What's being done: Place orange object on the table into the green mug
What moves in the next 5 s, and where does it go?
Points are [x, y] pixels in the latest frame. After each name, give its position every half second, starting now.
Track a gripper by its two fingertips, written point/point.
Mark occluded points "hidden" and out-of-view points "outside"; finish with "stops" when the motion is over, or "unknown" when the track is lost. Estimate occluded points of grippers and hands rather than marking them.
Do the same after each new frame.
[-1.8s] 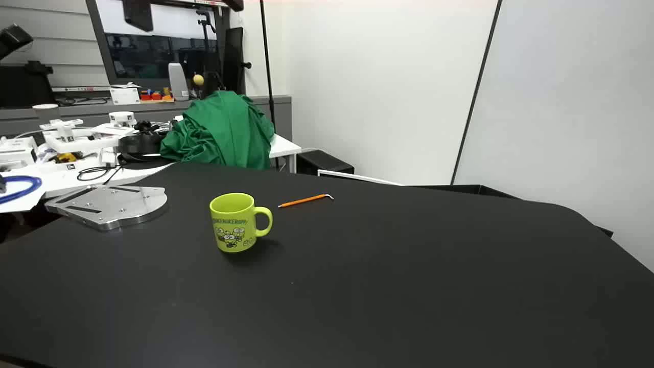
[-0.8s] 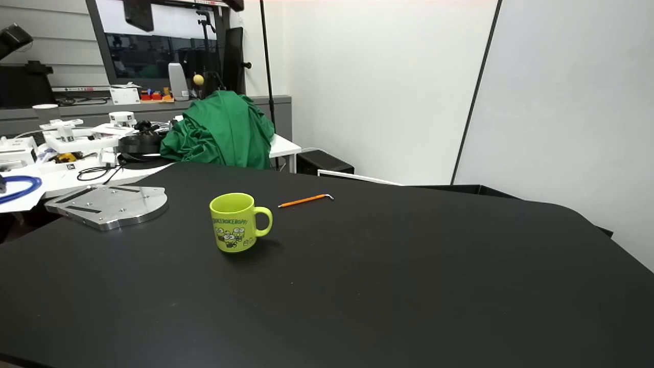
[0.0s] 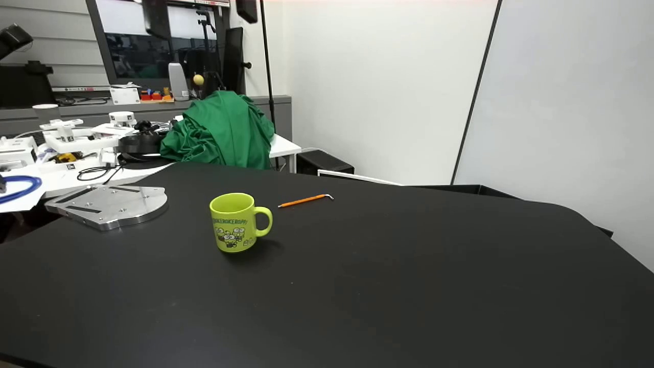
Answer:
gripper: [246, 17]/[165, 34] [330, 56]/[266, 63] [373, 84]/[329, 87] [348, 100]/[325, 94] [334, 105]/[318, 97] [336, 103]/[319, 96] [330, 116]/[314, 109] [322, 148]/[308, 138] [321, 173]/[307, 161] [322, 188]/[309, 175] [323, 200]/[310, 186]

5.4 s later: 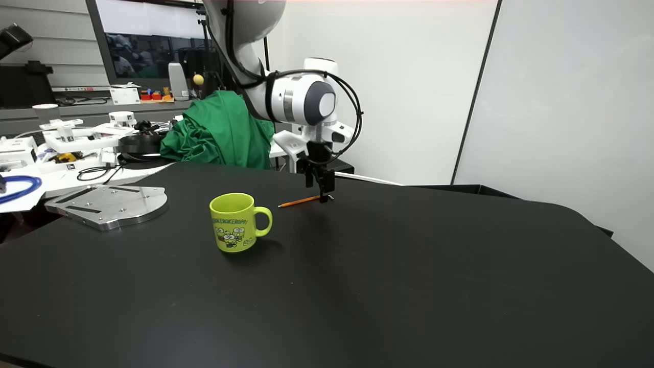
orange hex key: [306, 200] [306, 200] [306, 200] [306, 201] [306, 203] [304, 186] [295, 171] [264, 150] [241, 135] [225, 132] [222, 141]
gripper: [323, 202]/[310, 188] [324, 206]/[310, 192] [323, 208]/[313, 197] [320, 202]/[317, 199] [319, 202]/[317, 201] [318, 187]/[316, 185] [312, 171]/[311, 170] [282, 159]/[281, 158] [253, 143]/[252, 143] [237, 154]/[236, 154] [232, 161]/[231, 160]

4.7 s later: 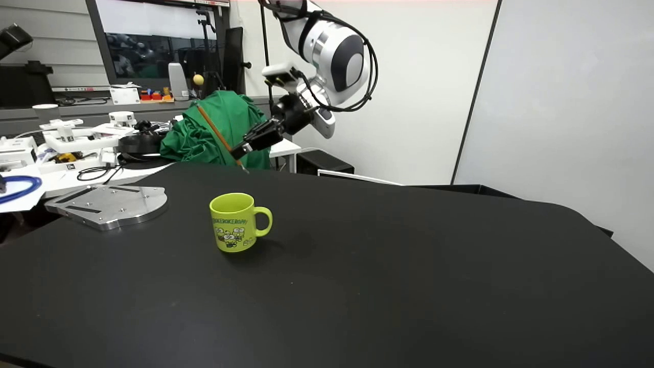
orange hex key: [221, 137] [223, 144] [224, 154] [224, 161] [222, 167] [222, 175] [222, 178] [222, 202] stops
gripper: [233, 158]/[232, 157] [233, 165]/[233, 164] [233, 173]/[233, 173] [231, 179]/[230, 178] [228, 183]/[228, 182] [229, 193]/[229, 192] [230, 197]/[230, 196] [230, 199]/[229, 195] [234, 200]/[231, 191] [232, 194]/[227, 184] [222, 151]/[214, 144]

